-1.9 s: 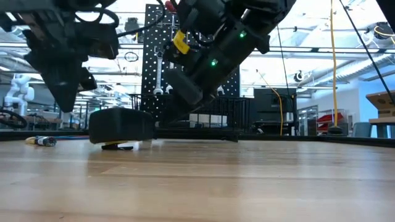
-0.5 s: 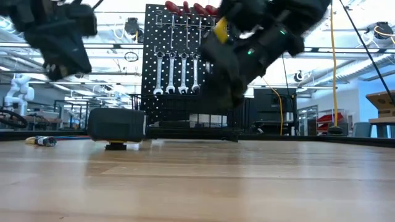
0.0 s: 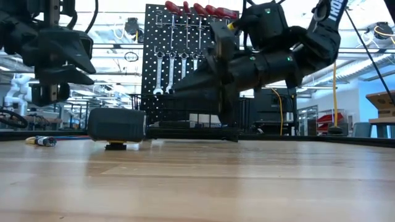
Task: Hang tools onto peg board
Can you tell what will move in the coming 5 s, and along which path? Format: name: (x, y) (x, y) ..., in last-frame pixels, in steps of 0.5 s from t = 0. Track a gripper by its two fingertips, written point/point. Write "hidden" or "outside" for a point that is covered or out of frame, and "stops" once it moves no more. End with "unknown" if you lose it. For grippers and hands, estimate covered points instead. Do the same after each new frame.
black and yellow tape measure: (117, 125) (117, 125) (117, 128) (117, 131) (116, 130) (115, 128) (115, 126) (103, 125) (108, 126) (112, 127) (115, 127)
robot's left gripper: (93, 81)/(94, 72) (79, 118)/(89, 99) (91, 129)/(101, 110) (97, 136)/(106, 118) (98, 135)/(105, 118) (91, 141)/(101, 124) (87, 141)/(101, 117) (68, 129)/(81, 104) (70, 132)/(85, 112) (73, 127)/(87, 108) (86, 129)/(99, 112)
robot's right gripper: (172, 89)/(173, 94) (156, 100)/(168, 125) (128, 113)/(143, 139) (124, 109)/(139, 136) (124, 110)/(128, 117) (124, 111)/(127, 118) (124, 110)/(139, 138) (123, 104)/(136, 133) (121, 96)/(135, 126) (123, 105)/(139, 134) (120, 103)/(137, 132)

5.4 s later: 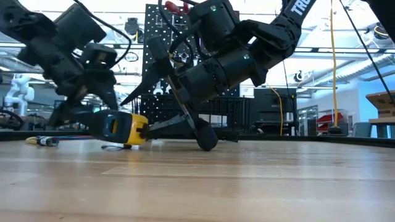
black and yellow tape measure: (118, 127) (117, 127) (122, 126) (121, 124) (104, 123) (104, 123) (102, 123) (98, 123) (97, 123) (94, 123) (98, 124)
robot's left gripper: (104, 131)/(116, 112) (120, 133)/(131, 110) (95, 126)/(107, 101) (137, 79)/(141, 64) (96, 65)/(97, 48) (34, 108)/(28, 91) (27, 145)/(16, 133) (46, 140)/(35, 127) (55, 140)/(46, 127) (55, 141)/(45, 129) (59, 138)/(50, 125)
robot's right gripper: (122, 103)/(138, 132) (122, 107)/(139, 135) (123, 103)/(139, 129) (123, 91)/(136, 116) (115, 85)/(128, 117) (129, 118)/(146, 140) (131, 120)/(148, 146) (137, 140)/(159, 163) (135, 130)/(157, 156) (134, 123)/(156, 153) (115, 75)/(135, 117)

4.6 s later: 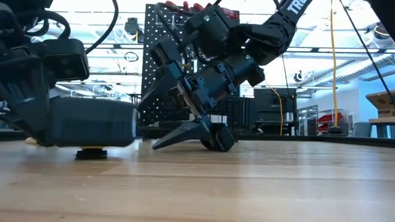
black and yellow tape measure: (93, 123) (100, 124) (104, 125) (108, 126) (111, 126) (113, 126) (130, 118) (174, 95) (193, 99) (188, 95) (177, 85)
robot's left gripper: (55, 141)/(46, 129) (57, 139)/(48, 127) (20, 108)/outside (65, 126)/(46, 108) (86, 158)/(75, 147) (100, 154)/(91, 143) (84, 144)/(74, 128) (84, 87)/(76, 71) (147, 63)/(140, 54) (170, 73)/(165, 60) (171, 84)/(165, 71)
robot's right gripper: (130, 118)/(152, 151) (116, 82)/(137, 124) (123, 93)/(150, 140) (125, 100)/(159, 151) (106, 68)/(132, 122) (104, 93)/(134, 141) (107, 77)/(129, 118) (167, 66)/(178, 85) (195, 86)/(199, 90) (186, 76)/(191, 81) (178, 67)/(183, 74)

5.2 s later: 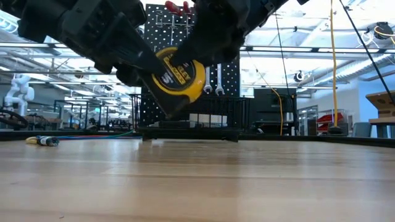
black and yellow tape measure: (173, 81) (173, 84) (170, 92) hidden hidden (166, 48) (168, 60) (167, 31) (159, 26) (154, 54) (157, 72)
robot's left gripper: (171, 85)/(166, 71) (170, 84)/(168, 75) (167, 89)/(165, 81) outside (154, 9)/outside (167, 64)/(167, 50) (168, 64)/(169, 50) (166, 37)/(166, 22) (161, 34)/(158, 17) (151, 61)/(153, 46) (153, 77)/(157, 64)
robot's right gripper: (173, 62)/(179, 70) (173, 62)/(180, 70) (179, 40)/(192, 58) (247, 46)/(255, 48) (257, 66)/(266, 63) (251, 69)/(262, 66) (249, 73)/(260, 70) (245, 72)/(257, 69) (246, 72)/(257, 70) (241, 68)/(253, 68) (241, 69)/(253, 68)

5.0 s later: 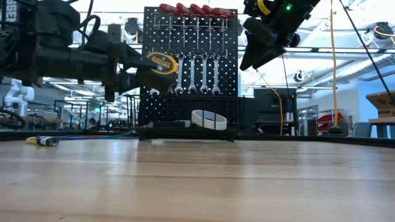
black and yellow tape measure: (157, 72) (158, 81) (160, 85) (161, 88) (131, 28) (154, 30) (171, 39) (178, 45) (180, 53) (182, 61) (185, 66)
white tape roll: (209, 120) (209, 120) (209, 120) (210, 120) (216, 121) stops
robot's left gripper: (153, 77)/(157, 64) (155, 84)/(160, 72) (157, 90)/(161, 78) (158, 96)/(160, 85) (145, 36)/(124, 19) (156, 32)/(140, 12) (172, 46)/(165, 34) (175, 49)/(178, 51) (178, 55)/(181, 58) (178, 58)/(181, 62) (170, 66)/(179, 72)
robot's right gripper: (241, 69)/(253, 68) (241, 68)/(253, 67) (240, 68)/(252, 67) (202, 22)/(205, 35) (185, 18)/(191, 41) outside/(184, 11) (183, 6)/(188, 24) (186, 19)/(184, 29) (182, 43)/(181, 45) (182, 51)/(182, 51) (181, 51)/(182, 51)

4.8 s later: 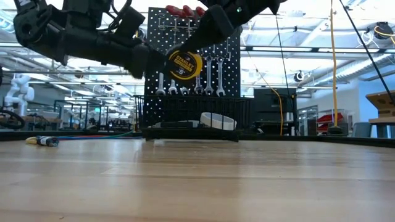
black and yellow tape measure: (183, 65) (188, 66) (177, 72) (170, 85) (170, 91) (170, 96) (171, 98) stops
robot's left gripper: (174, 61)/(180, 66) (156, 61)/(161, 69) (115, 7)/(124, 3) (99, 11)/(108, 6) (100, 13)/(108, 7) (100, 22)/(109, 17) (119, 43)/(126, 36) (140, 54)/(146, 49) (152, 65)/(151, 60) (155, 70)/(155, 60) (158, 67)/(158, 62)
robot's right gripper: (180, 49)/(181, 49) (185, 52)/(186, 53) (173, 52)/(174, 59) (163, 64)/(164, 70) (163, 78)/(165, 81) (164, 80)/(166, 83) stops

